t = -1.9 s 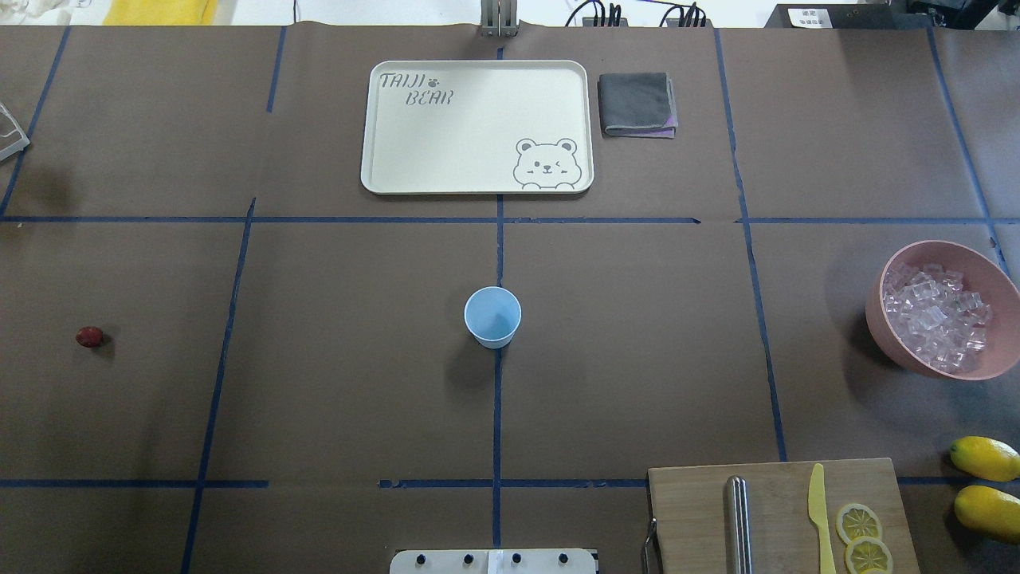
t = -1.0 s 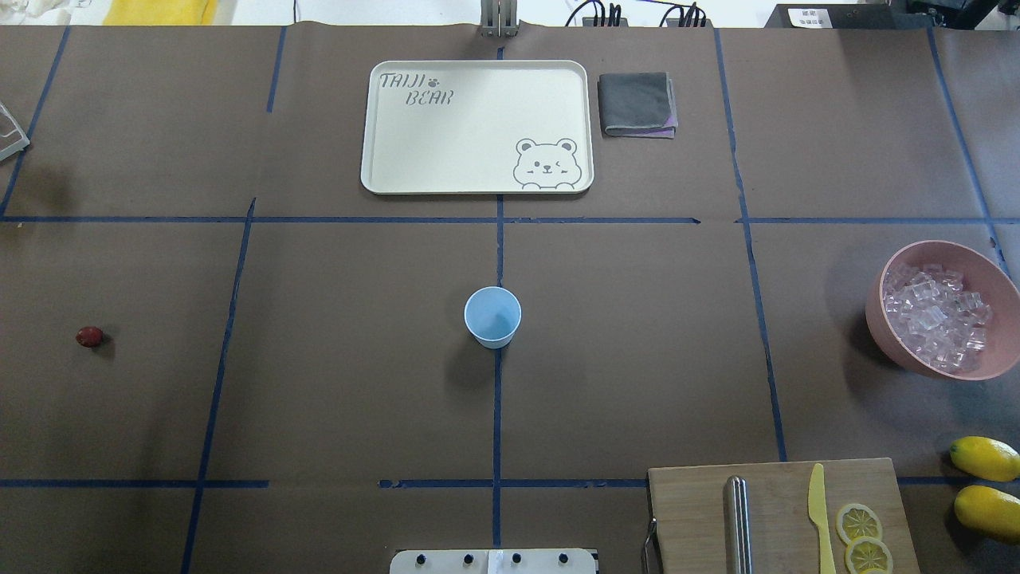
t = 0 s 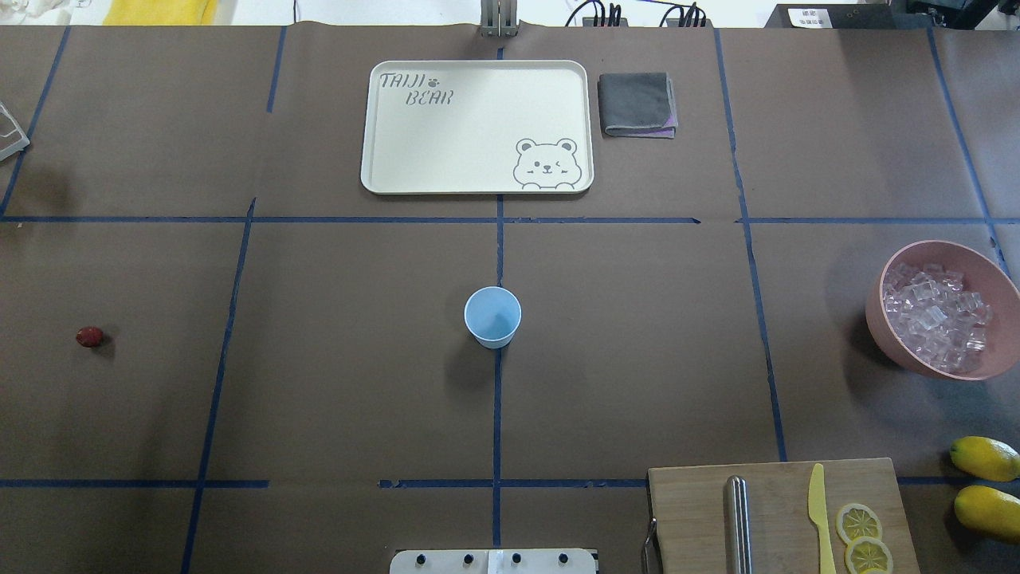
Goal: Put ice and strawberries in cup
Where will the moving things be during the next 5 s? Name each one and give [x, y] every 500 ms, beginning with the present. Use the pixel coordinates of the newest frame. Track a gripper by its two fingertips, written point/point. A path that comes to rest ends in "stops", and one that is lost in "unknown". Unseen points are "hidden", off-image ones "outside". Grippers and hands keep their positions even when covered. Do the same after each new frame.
right gripper: outside [998, 246]/[1004, 257] [976, 282]/[984, 294] [964, 293]/[972, 305] [955, 295]/[964, 307] [946, 298]/[955, 309] [945, 299]/[954, 309] [947, 301]/[956, 310] [950, 301]/[958, 311] [955, 300]/[963, 309] [957, 296]/[966, 305]

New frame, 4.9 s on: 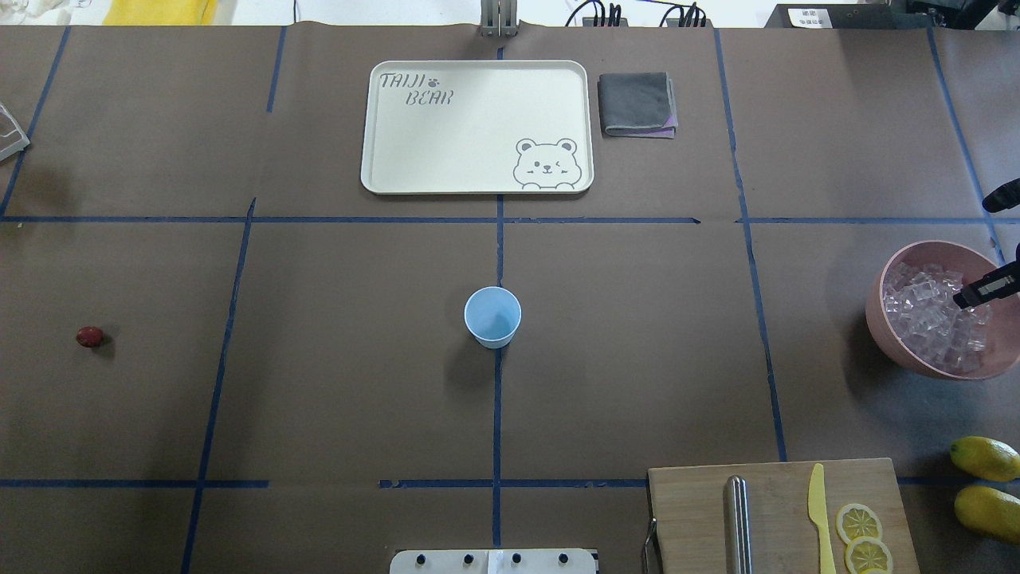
clear ice cube: [961, 305] [967, 296] [834, 264] [690, 243] [565, 270] [477, 296] [481, 307] [486, 312] [495, 321] stops
right gripper: [955, 298]/[964, 308] [962, 290]/[970, 299] [828, 259]/[841, 267] [682, 239]/[699, 245] [556, 265]/[575, 272] [468, 292]/[487, 300] [472, 302]/[491, 310] [473, 304]/[497, 314] [472, 302]/[510, 318] [530, 294]/[578, 311] [685, 275]/[737, 287]

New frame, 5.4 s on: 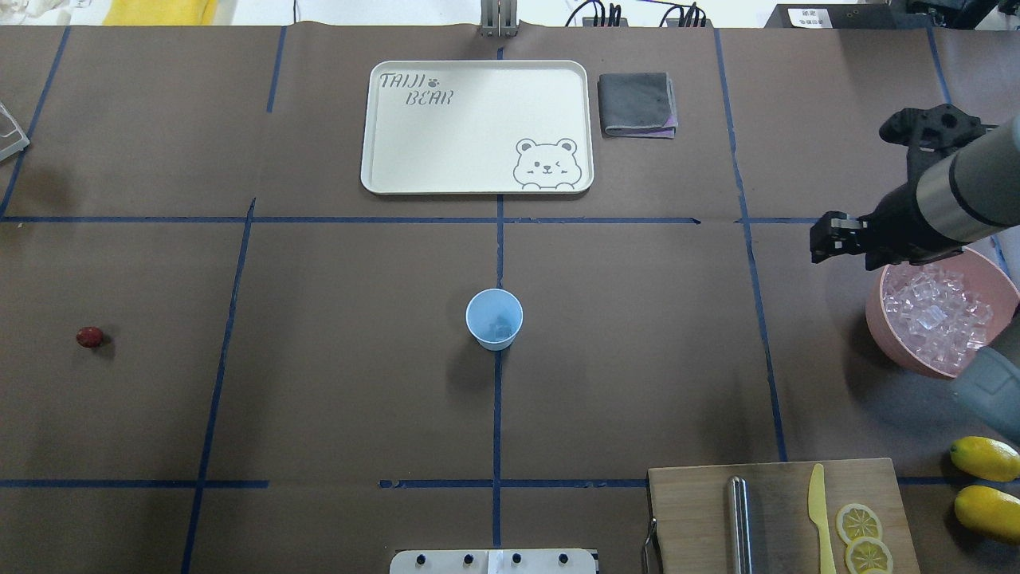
right gripper: [816, 258]/[872, 266] [883, 281]/[939, 285] [902, 298]/[958, 303] [907, 309]/[962, 314] [910, 312]/[964, 317] [912, 313]/[960, 318] [915, 314]/[955, 319] stops

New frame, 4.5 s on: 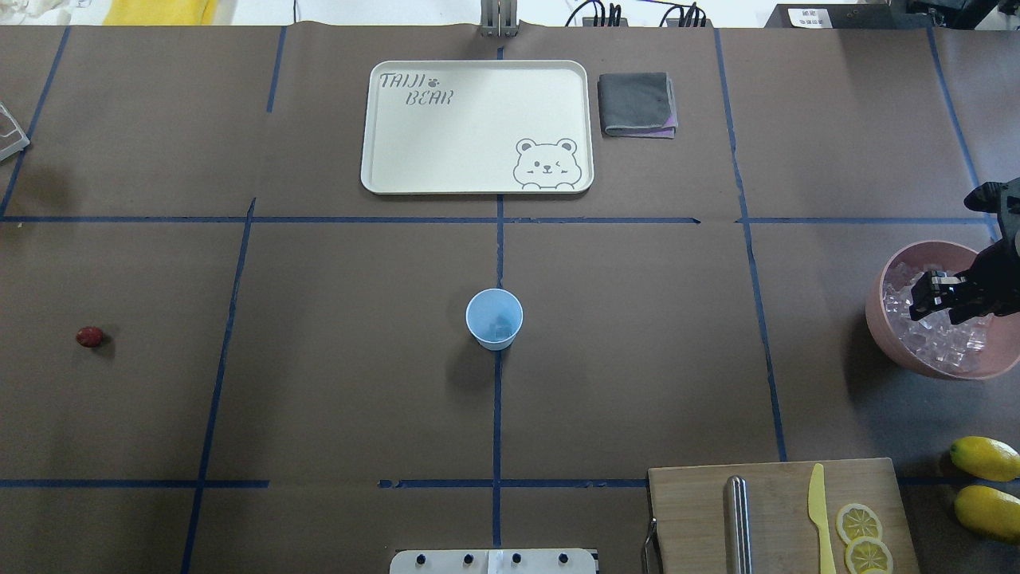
clear ice cube: [929, 317] [931, 319] [932, 322] [931, 320] [871, 298] [729, 274] [593, 295] [500, 311] [500, 317] [488, 330] [486, 330]
right gripper: [915, 317]/[956, 322] [918, 319]/[951, 324] [921, 320]/[946, 325] [919, 318]/[943, 323] [860, 296]/[884, 302] [718, 270]/[742, 280] [580, 291]/[605, 300] [487, 306]/[514, 316] [483, 309]/[516, 322] [485, 291]/[539, 311] [554, 260]/[616, 281]

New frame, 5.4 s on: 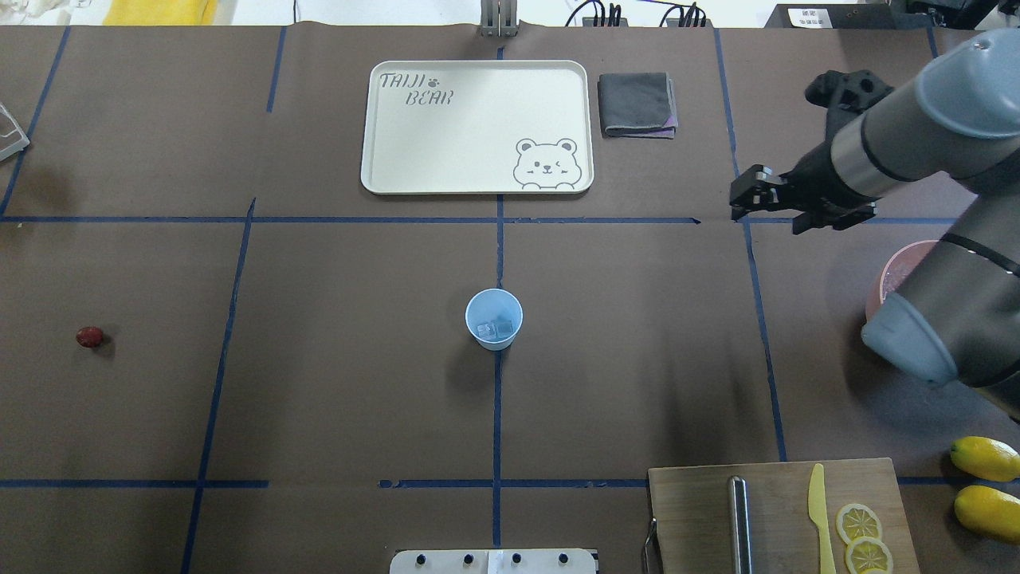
right gripper: [735, 215]/[798, 230] [840, 235]/[902, 237] [904, 276]/[968, 268] [912, 284]/[970, 277] [916, 290]/[971, 283] [912, 296]/[967, 288] [905, 298]/[958, 291] [904, 297]/[953, 291] [908, 298]/[948, 293] [912, 298]/[942, 295] [915, 295]/[936, 293]

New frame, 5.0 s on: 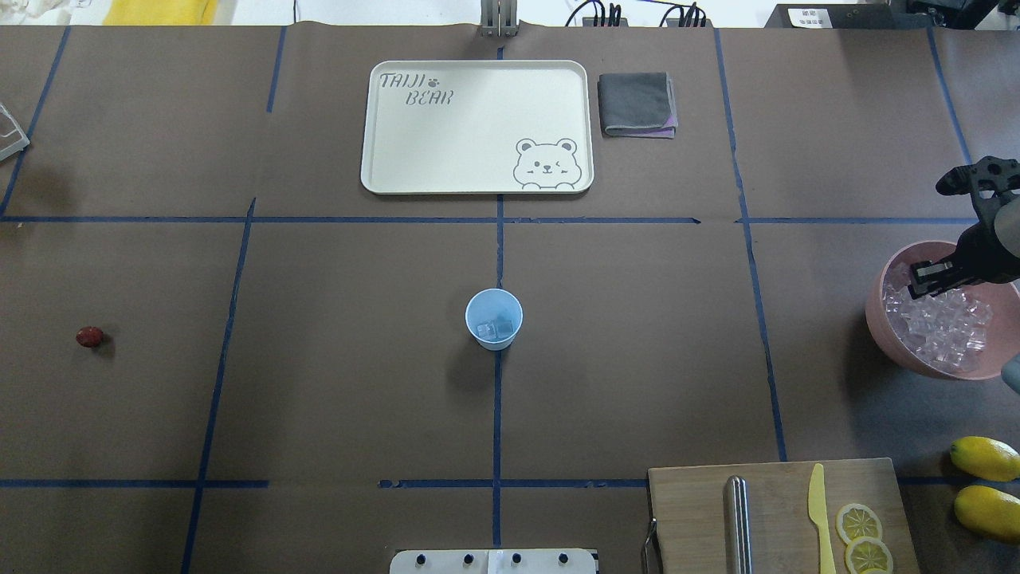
clear ice cube: [924, 295] [880, 261] [735, 264] [550, 289] [490, 304] [488, 317] [494, 325] stops
right gripper: [915, 295]/[936, 293] [869, 261]/[891, 260] [724, 262]/[746, 266] [539, 285]/[561, 292] [479, 298]/[502, 307] [471, 302]/[507, 314] [497, 272]/[568, 293] [660, 219]/[733, 238] [697, 212]/[769, 229] [705, 209]/[777, 225] [703, 207]/[775, 223]
left gripper: outside outside outside outside outside outside outside [73, 315]/[9, 316] [106, 323]/[40, 325] [122, 331]/[64, 333] [121, 333]/[69, 335]

